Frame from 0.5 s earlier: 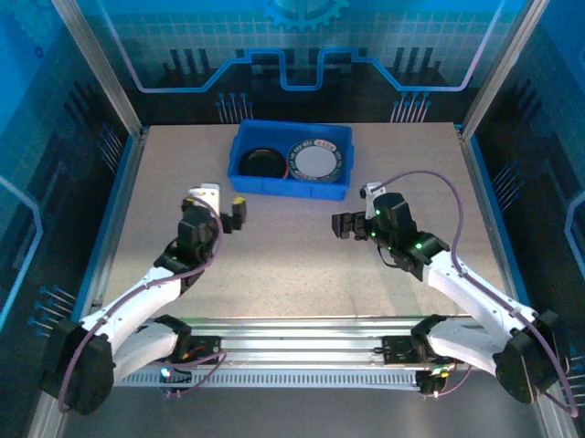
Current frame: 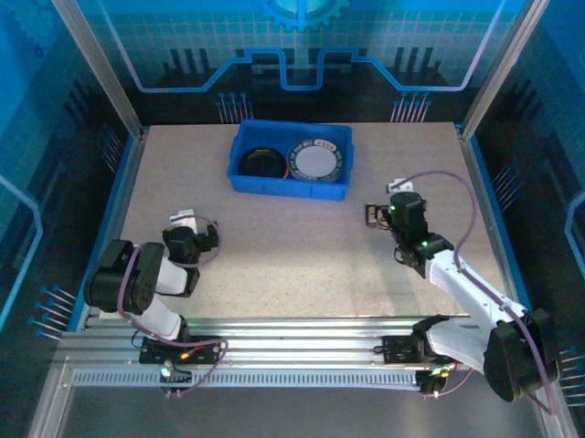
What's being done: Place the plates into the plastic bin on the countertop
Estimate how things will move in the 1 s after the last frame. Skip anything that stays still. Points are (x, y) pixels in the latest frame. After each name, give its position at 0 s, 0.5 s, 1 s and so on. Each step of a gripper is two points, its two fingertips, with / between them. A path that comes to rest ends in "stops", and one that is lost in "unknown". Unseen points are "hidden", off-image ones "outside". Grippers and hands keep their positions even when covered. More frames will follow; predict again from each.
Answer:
robot's left gripper: (178, 227)/(209, 223) (179, 209)/(210, 205) (181, 205)/(211, 201)
robot's right gripper: (374, 206)/(408, 203) (383, 214)/(415, 212) (381, 206)/(412, 204)

